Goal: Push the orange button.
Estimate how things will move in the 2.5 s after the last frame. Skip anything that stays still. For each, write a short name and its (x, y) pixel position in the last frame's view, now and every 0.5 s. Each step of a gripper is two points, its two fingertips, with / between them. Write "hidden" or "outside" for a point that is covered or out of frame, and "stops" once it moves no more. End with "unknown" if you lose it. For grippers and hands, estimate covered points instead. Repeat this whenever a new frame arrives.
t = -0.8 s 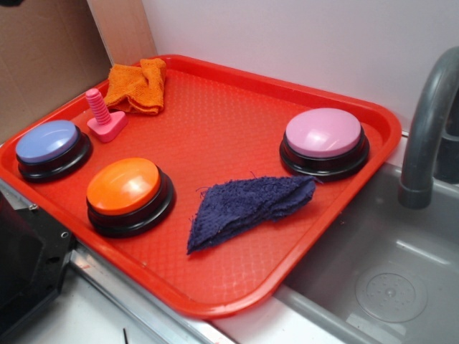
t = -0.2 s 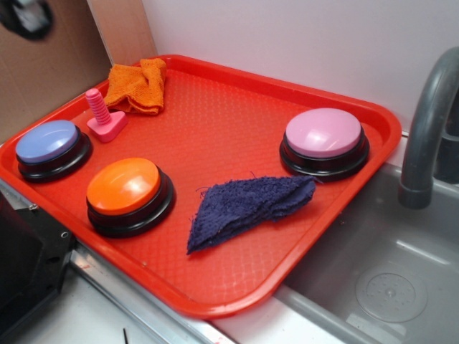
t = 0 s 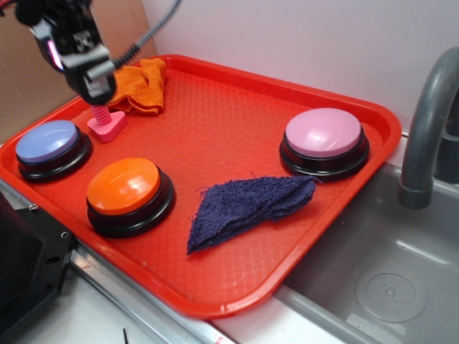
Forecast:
robot's right gripper: (79, 74)/(108, 95) (110, 141)/(131, 177) (104, 167)/(123, 201) (100, 139)/(120, 175) (90, 96)/(114, 131) (86, 80)/(112, 114)

